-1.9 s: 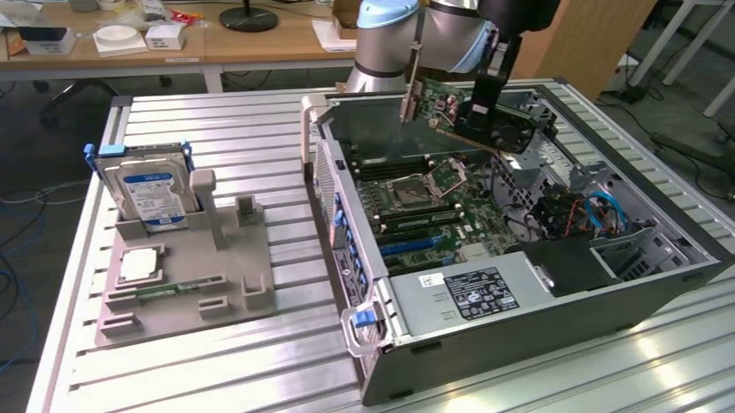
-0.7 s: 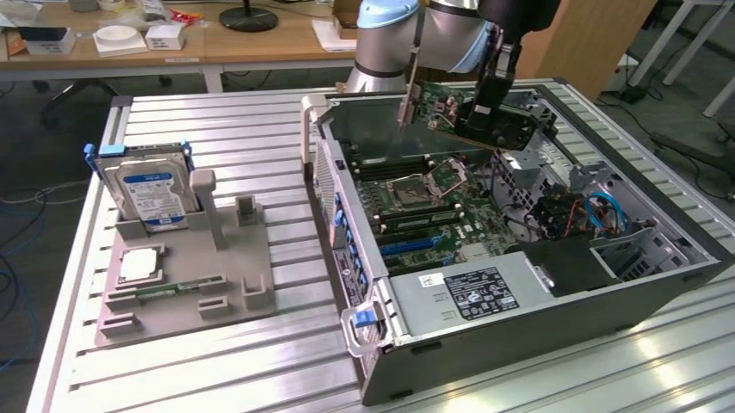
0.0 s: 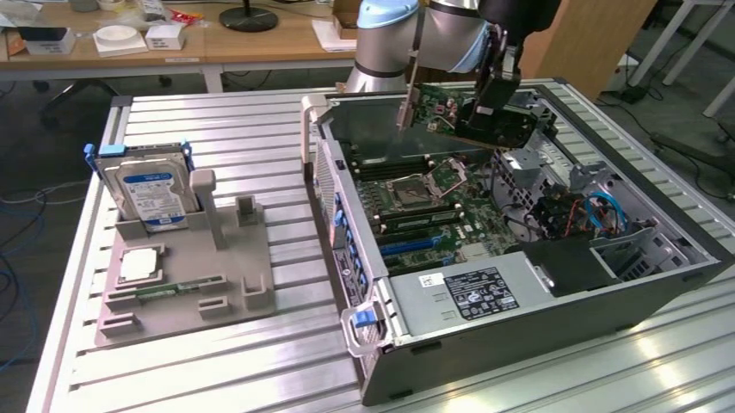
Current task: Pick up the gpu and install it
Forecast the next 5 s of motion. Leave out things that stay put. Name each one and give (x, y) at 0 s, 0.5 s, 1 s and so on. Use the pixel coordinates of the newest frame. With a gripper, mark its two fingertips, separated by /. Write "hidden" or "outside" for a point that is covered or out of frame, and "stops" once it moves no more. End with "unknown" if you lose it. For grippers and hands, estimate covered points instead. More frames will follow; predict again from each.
green graphics card: (466, 115) (466, 115) (465, 116) (464, 117) (464, 118) (463, 119) (463, 121) (462, 123) (462, 126) stops

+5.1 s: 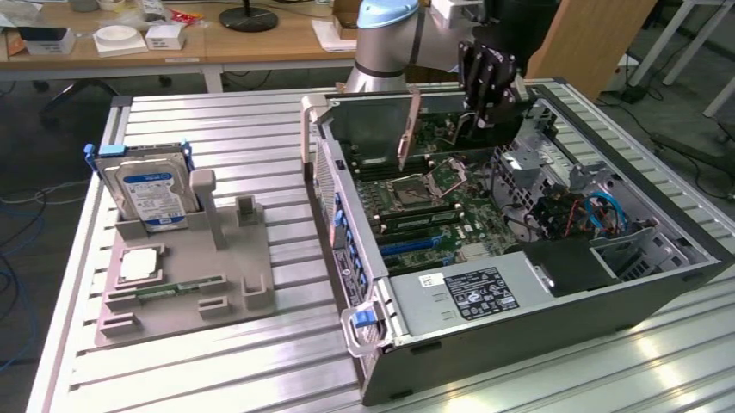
green graphics card: (461, 131) (460, 133) (459, 136) (458, 139) (457, 143) (456, 147) (455, 154) (453, 158) (450, 162) (444, 166) (441, 170)
gripper: (468, 130)/(474, 138) (468, 132)/(474, 140) (468, 134)/(473, 142) (467, 136)/(472, 144) (466, 140)/(471, 148) (466, 147)/(471, 156) (466, 154)/(471, 162) (465, 157)/(470, 165) (462, 160)/(467, 168) (455, 162)/(460, 171) (448, 167)/(453, 176)

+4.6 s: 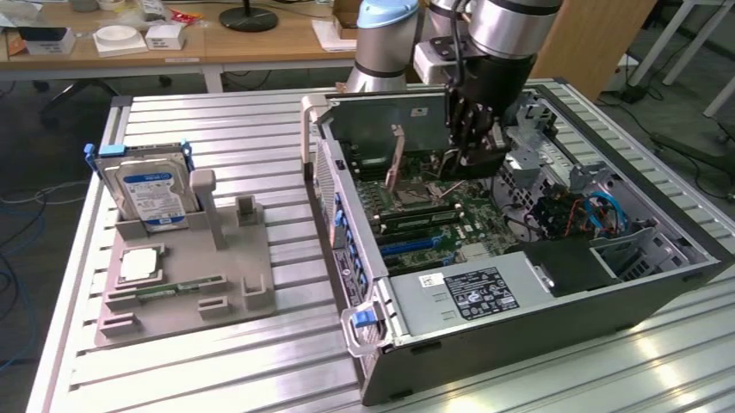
green graphics card: (443, 166) (441, 171) (438, 175) (435, 180) (433, 184) (432, 188) (432, 191) (432, 194) (430, 198) (428, 201) (425, 205)
gripper: (454, 163)/(459, 172) (447, 168)/(452, 177) (444, 172)/(449, 181) (441, 177)/(446, 186) (441, 182)/(446, 191) (442, 185)/(447, 194) (443, 190)/(448, 199) (442, 191)/(447, 200) (440, 194)/(445, 203) (434, 198)/(439, 207) (433, 200)/(438, 209)

